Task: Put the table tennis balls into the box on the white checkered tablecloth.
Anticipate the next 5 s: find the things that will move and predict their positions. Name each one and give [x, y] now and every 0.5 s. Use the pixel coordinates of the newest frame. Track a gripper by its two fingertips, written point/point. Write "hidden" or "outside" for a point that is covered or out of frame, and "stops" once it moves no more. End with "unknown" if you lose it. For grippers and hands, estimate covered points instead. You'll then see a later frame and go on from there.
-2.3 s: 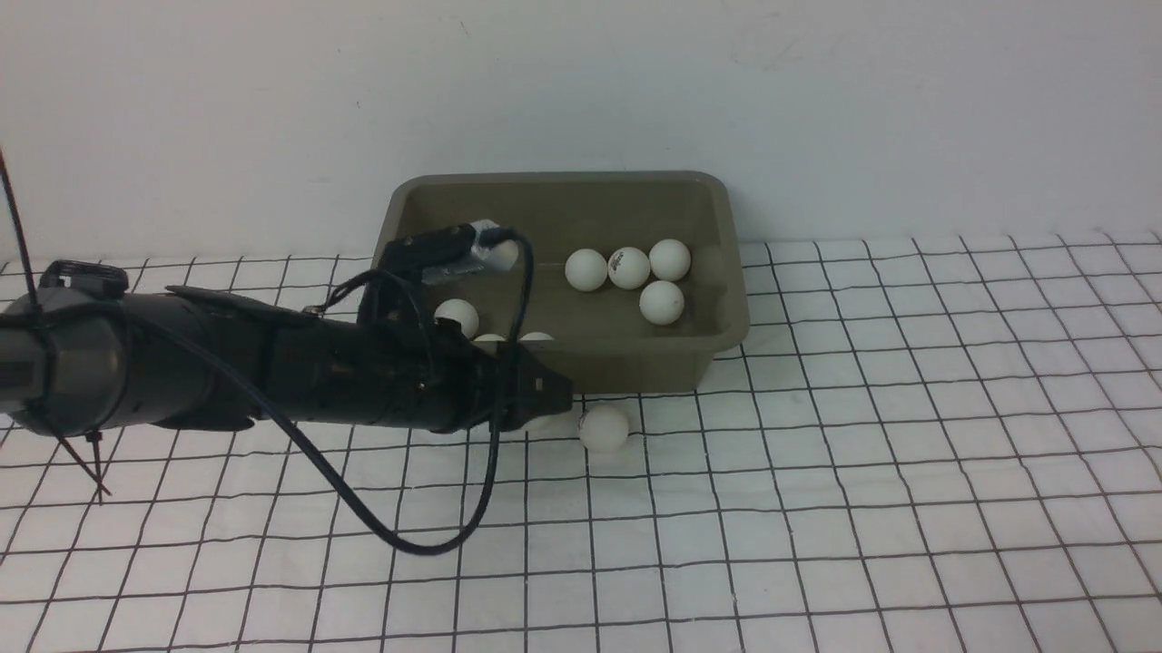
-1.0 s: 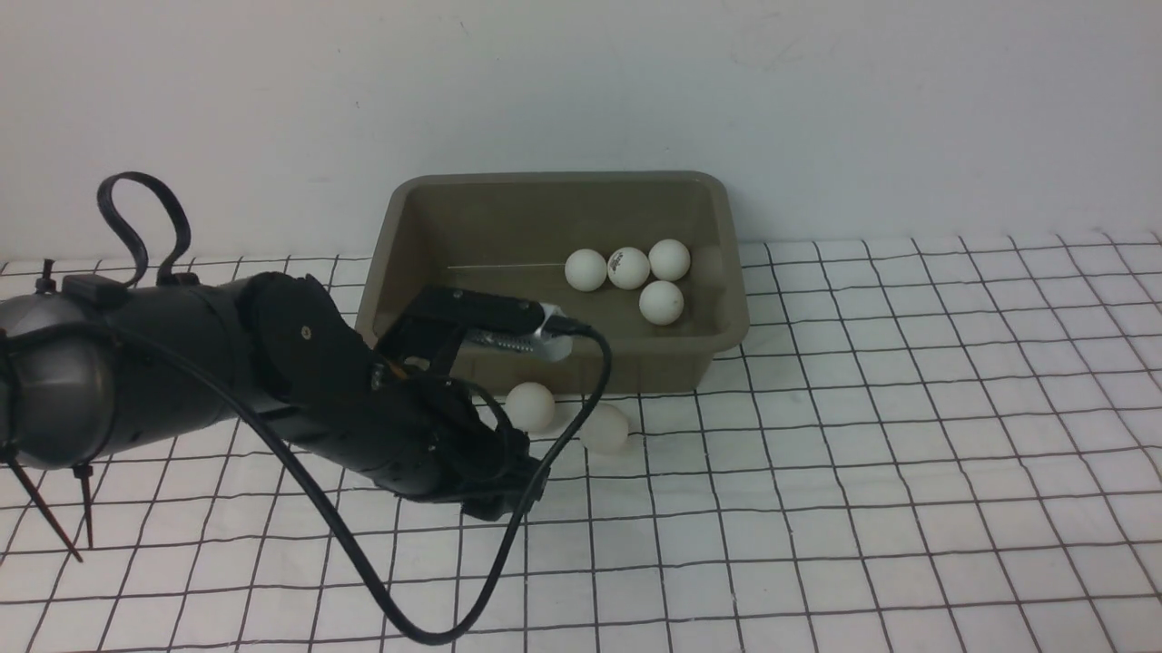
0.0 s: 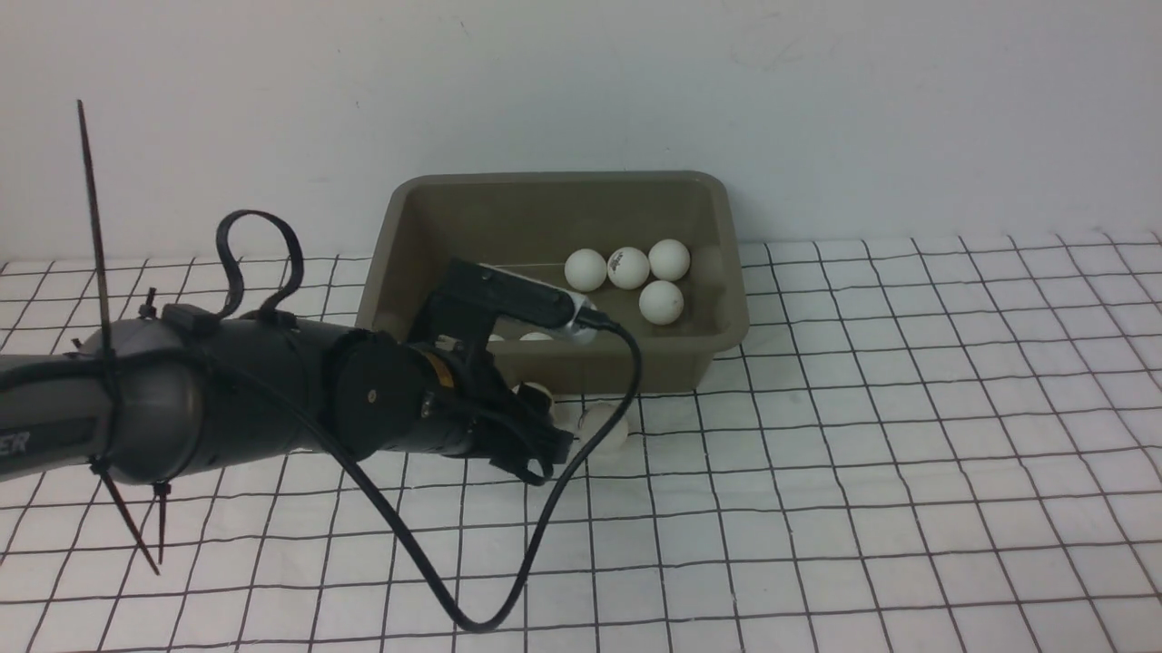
white table tennis ball: [530, 406] [530, 406] [530, 406] [530, 406] [530, 406] [530, 406] [530, 406] [530, 406] [527, 406] [521, 404] [501, 404]
robot's left gripper: [484, 425]/[535, 443] [533, 264]/[586, 291] [479, 427]/[514, 448] [500, 455]/[535, 479] [489, 416]/[551, 443] [492, 408]/[554, 428] [523, 393]/[584, 413] [529, 397]/[588, 415] [516, 404]/[574, 417] [521, 404]/[561, 414] [480, 449]/[523, 463]

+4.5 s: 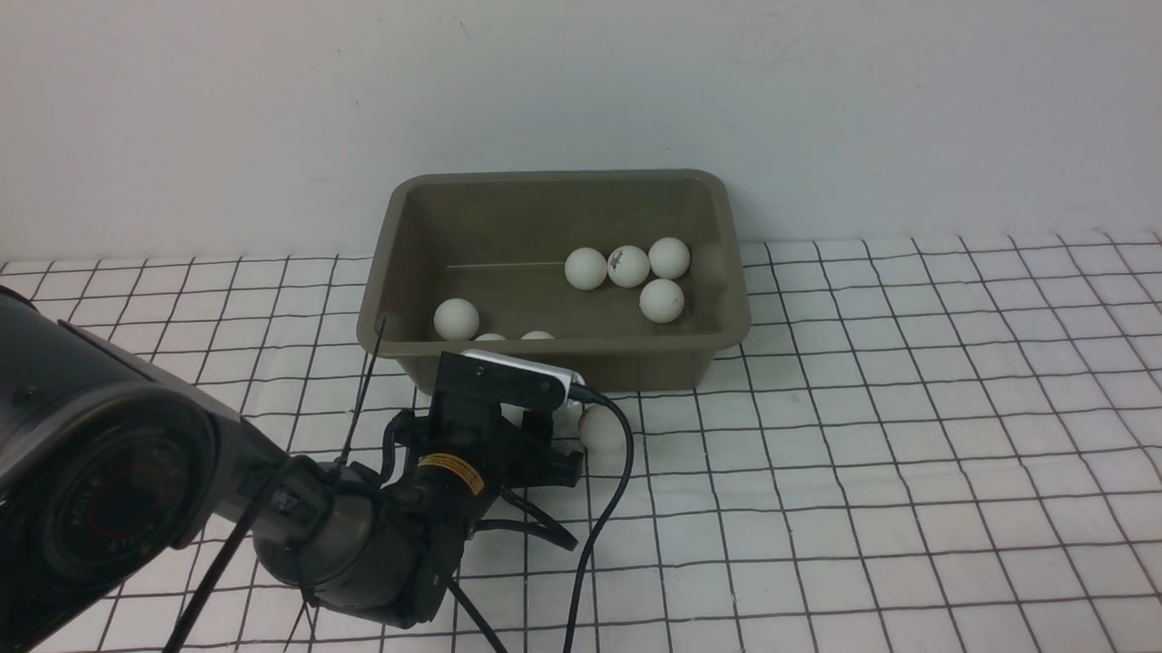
white table tennis ball: [521, 404] [501, 404] [486, 385] [490, 290] [494, 194] [504, 235] [488, 289] [454, 263] hidden hidden [452, 261]
robot's left gripper: [521, 404]/[561, 414] [480, 449]/[523, 463] [483, 387]/[531, 400] [579, 331]/[624, 350] [484, 185]/[529, 197] [512, 235]/[548, 264] [475, 189]/[531, 219] [611, 309]/[668, 351] [566, 388]/[607, 428] [580, 441]/[630, 477] [599, 429]/[650, 461]

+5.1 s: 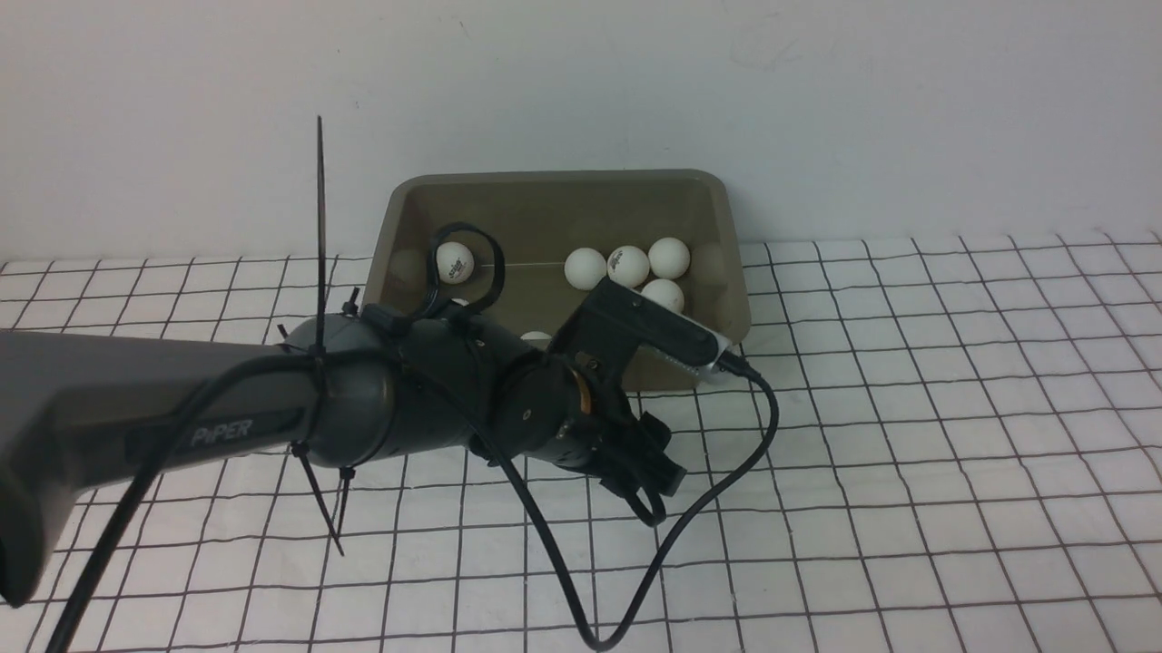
white table tennis ball: hidden hidden hidden hidden hidden [645, 302] [579, 304] [518, 306] [526, 310] [540, 318] [546, 321]
robot's left gripper: [604, 430]/[655, 462] [592, 414]/[642, 443] [581, 402]/[631, 429] [591, 424]/[630, 446] [600, 409]/[637, 432] [571, 196]/[613, 222] [498, 203]/[533, 229] [501, 129]/[554, 163] [522, 20]/[590, 40] [574, 87]/[635, 120] [623, 76]/[677, 124]

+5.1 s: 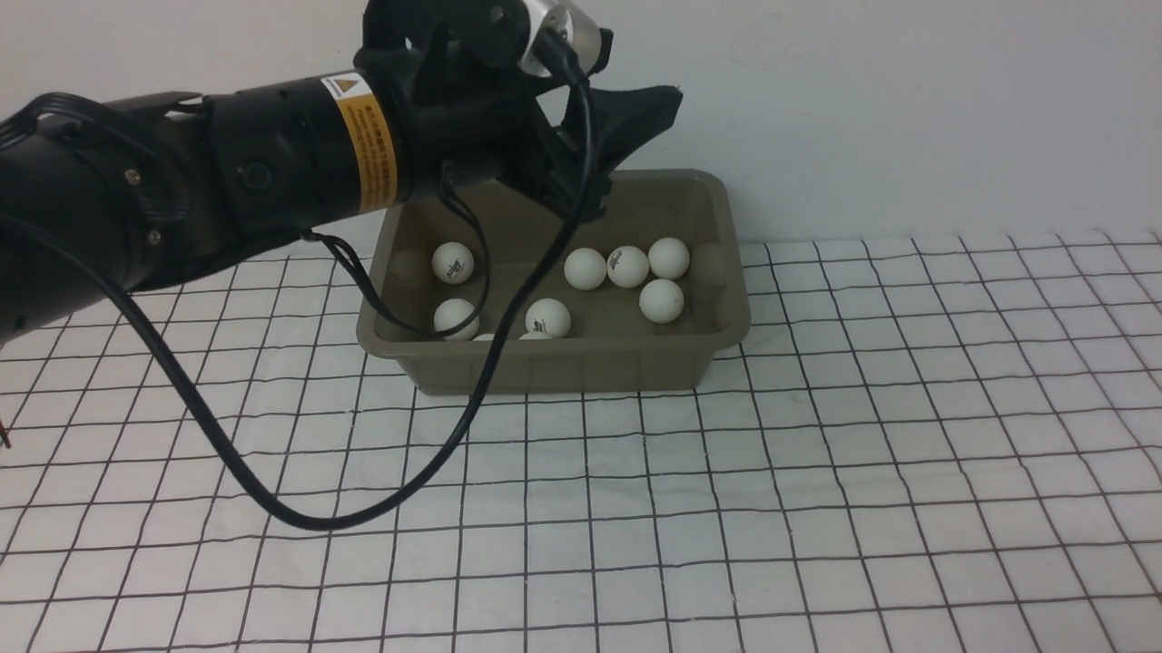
robot's left gripper: [626, 68]/[679, 119] [625, 66]/[675, 132] [629, 122]/[687, 167] outside/[719, 61] outside/[645, 7] [489, 10]/[566, 54] outside [175, 107]/[272, 176] outside/[94, 458] outside/[30, 608] outside

